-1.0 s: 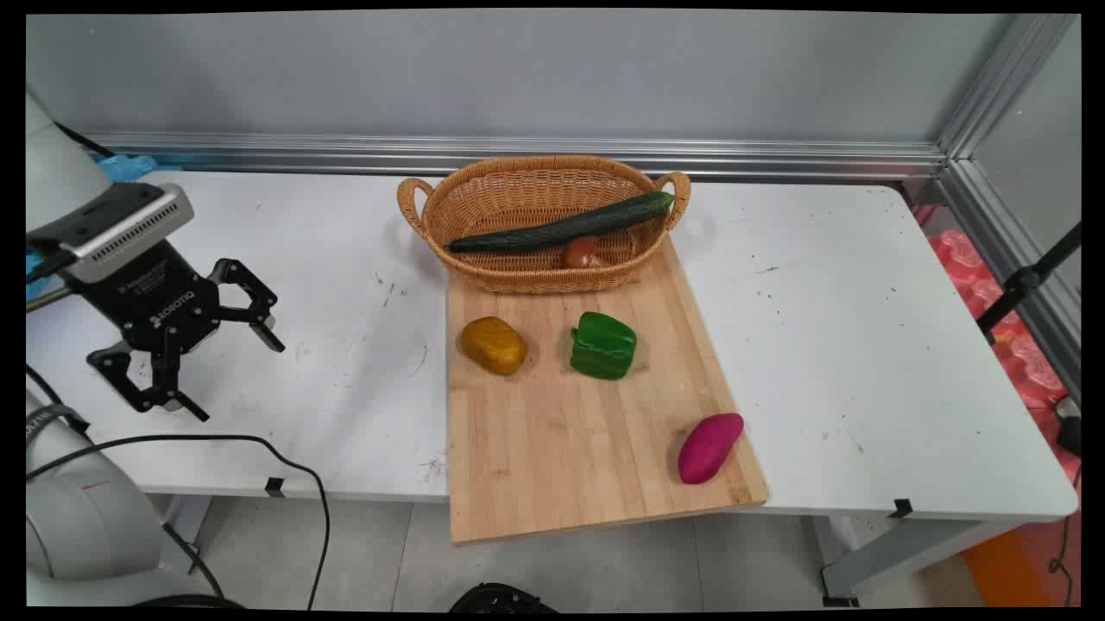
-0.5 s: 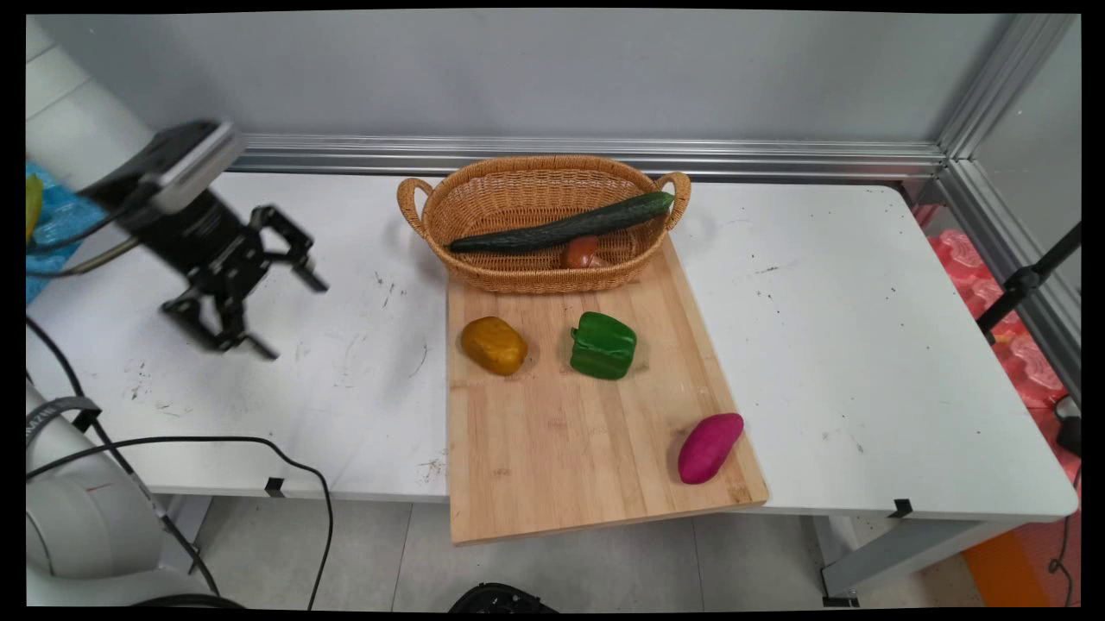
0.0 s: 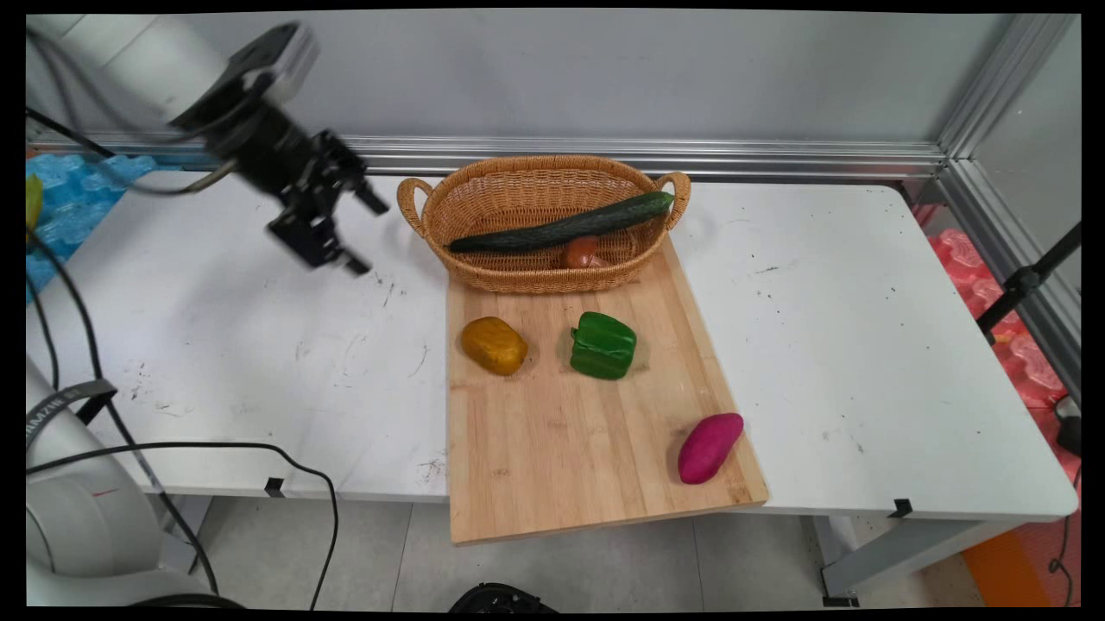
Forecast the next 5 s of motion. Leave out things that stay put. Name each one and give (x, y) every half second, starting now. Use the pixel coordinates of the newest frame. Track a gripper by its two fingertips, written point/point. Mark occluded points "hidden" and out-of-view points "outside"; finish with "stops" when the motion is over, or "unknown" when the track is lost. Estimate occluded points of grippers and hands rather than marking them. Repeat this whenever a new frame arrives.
long green cucumber: (566, 228) (566, 228) (566, 228) (566, 228) (566, 227) (566, 223) (567, 203) (573, 162) (598, 129) (601, 157) (590, 227)
robot gripper: (385, 212)/(366, 273) (453, 152)/(453, 201) (489, 166)/(488, 212) (523, 185)/(519, 228) (553, 205)/(548, 243) (556, 223)/(560, 247) (555, 200)/(562, 224) (557, 162)/(564, 186) (578, 135)/(589, 162) (582, 164)/(593, 193) (573, 230)/(584, 262)

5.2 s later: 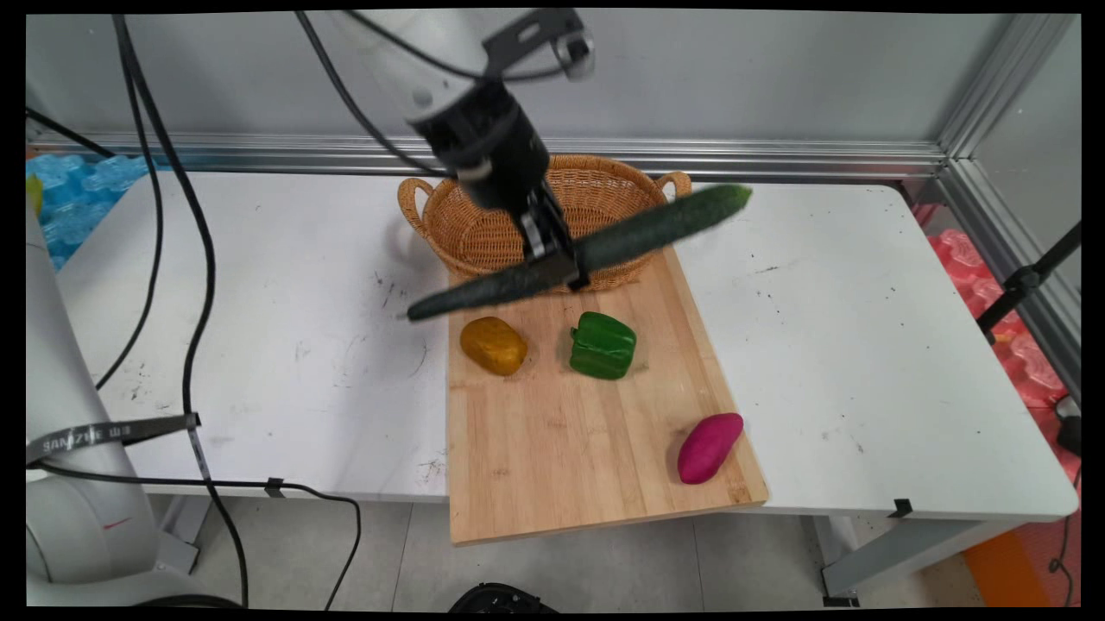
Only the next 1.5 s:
long green cucumber: (585, 255) (582, 339) (583, 377) (585, 411)
robot gripper: (570, 257)/(580, 290) (571, 336)/(582, 366) (579, 371)/(589, 400) (587, 403)/(598, 430)

